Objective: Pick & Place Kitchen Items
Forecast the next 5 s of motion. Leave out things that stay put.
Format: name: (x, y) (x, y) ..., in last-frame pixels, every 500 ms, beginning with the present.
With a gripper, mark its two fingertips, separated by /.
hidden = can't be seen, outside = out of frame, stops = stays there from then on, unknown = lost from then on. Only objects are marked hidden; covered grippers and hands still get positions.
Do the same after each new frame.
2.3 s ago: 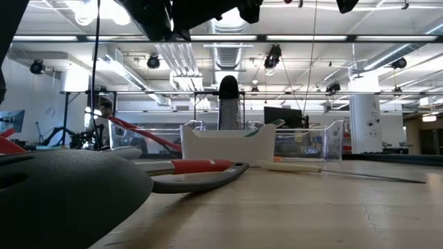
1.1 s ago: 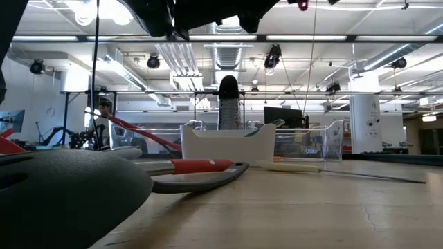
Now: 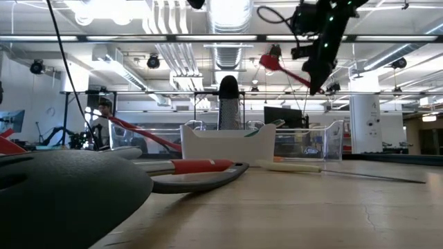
red silicone spatula: (287, 72) (281, 101) (282, 126) (285, 134) (287, 141) (289, 148) (291, 155) stops
robot's left gripper: outside outside outside outside outside outside outside outside (146, 27)/(142, 8) (124, 68)/(120, 55) (97, 105)/(94, 98)
robot's right gripper: (311, 95)/(312, 95) (308, 119)/(308, 119) (310, 139)/(310, 139) (314, 148)/(314, 148) (316, 156)/(316, 156) (316, 143)/(316, 142) (317, 94)/(318, 94) (312, 38)/(313, 40) (327, 35)/(326, 38) (283, 39)/(280, 42) (245, 94)/(235, 95)

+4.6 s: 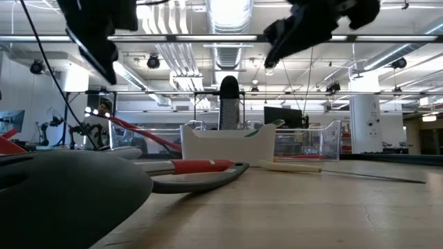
black slotted spoon: (90, 192) (90, 192) (90, 192) (89, 191) (87, 191) (89, 171) (107, 74) (270, 28) (309, 29) (289, 13) (282, 4)
robot's left gripper: (115, 82)/(111, 71) (95, 106)/(92, 100) (96, 106)/(92, 100) (97, 106)/(93, 100) (99, 106)/(95, 99) (99, 105)/(95, 99) (100, 105)/(96, 98) (125, 95)/(121, 86) (181, 46)/(179, 32) (209, 15)/(209, 4) outside
robot's right gripper: (274, 56)/(268, 58) (246, 106)/(233, 108) (253, 149)/(227, 148) (230, 150)/(201, 146) (193, 193)/(153, 180) (210, 204)/(199, 201) (240, 134)/(232, 134) (258, 25)/(255, 25) (279, 21)/(279, 20) outside outside

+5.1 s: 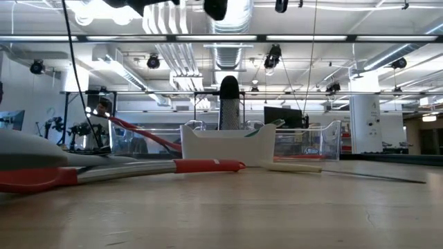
black slotted spoon: (282, 3) (282, 3) (282, 3) (281, 3) (264, 1) (199, 4) (150, 36) (137, 78) (141, 107) (151, 117) (149, 126)
robot's left gripper: outside outside outside outside outside (178, 4)/(178, 4) (124, 28)/(123, 28) (113, 64)/(112, 65) (117, 90)/(116, 91) (129, 103)/(128, 104) (131, 104)/(128, 108)

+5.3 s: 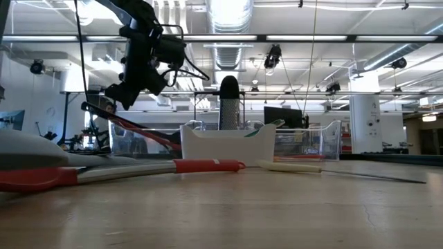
metal table knife: hidden hidden hidden hidden hidden hidden hidden hidden hidden (44, 89) (130, 40)
grey silicone spoon: (43, 154) (43, 154) (43, 154) (43, 154) (43, 154) (43, 154) (43, 154) (43, 154) (45, 173) (46, 181) (46, 181)
robot's left gripper: (131, 102)/(126, 107) (132, 74)/(131, 78) (143, 61)/(143, 59) (84, 78)/(80, 74) (38, 73)/(31, 68) outside outside outside outside (6, 116)/(1, 116) outside

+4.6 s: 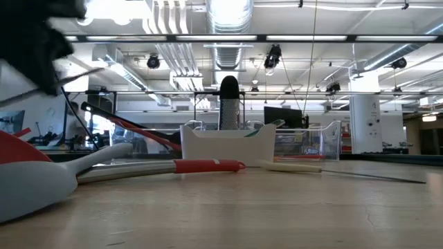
metal table knife: (44, 89) (161, 23) (214, 14) (226, 13) (231, 10) (233, 9) (246, 4) (259, 11) (262, 52) (263, 97) (252, 113)
robot's left gripper: (51, 94)/(48, 93) outside outside outside outside outside outside (227, 12)/outside (193, 19)/(198, 11) (177, 29)/(182, 22) (176, 31)/(181, 24)
robot's right gripper: outside outside outside outside outside (218, 4)/(227, 6) (230, 5)/(231, 5) (257, 12)/(257, 11) (285, 71)/(285, 71) (294, 100)/(294, 100) (275, 111)/(275, 111)

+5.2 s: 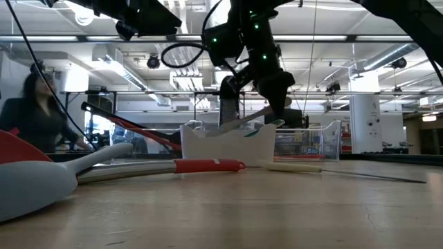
metal table knife: (248, 119) (244, 125) (241, 132) (239, 134) stops
robot's left gripper: (176, 31)/(181, 24) (176, 30)/(181, 24) (176, 30)/(181, 24) (176, 30)/(181, 24) (176, 34)/(180, 28) (176, 36)/(180, 30) (172, 46)/(173, 40) (119, 103)/(117, 98) (92, 131)/(83, 130) (94, 148)/(92, 144) (93, 171)/(96, 173)
robot's right gripper: (280, 117)/(280, 117) (282, 125)/(282, 125) (279, 128)/(279, 128) (278, 130)/(277, 130) (280, 121)/(279, 119) (263, 90)/(263, 91) (292, 51)/(291, 54) (303, 44)/(302, 46) (309, 52)/(308, 53) stops

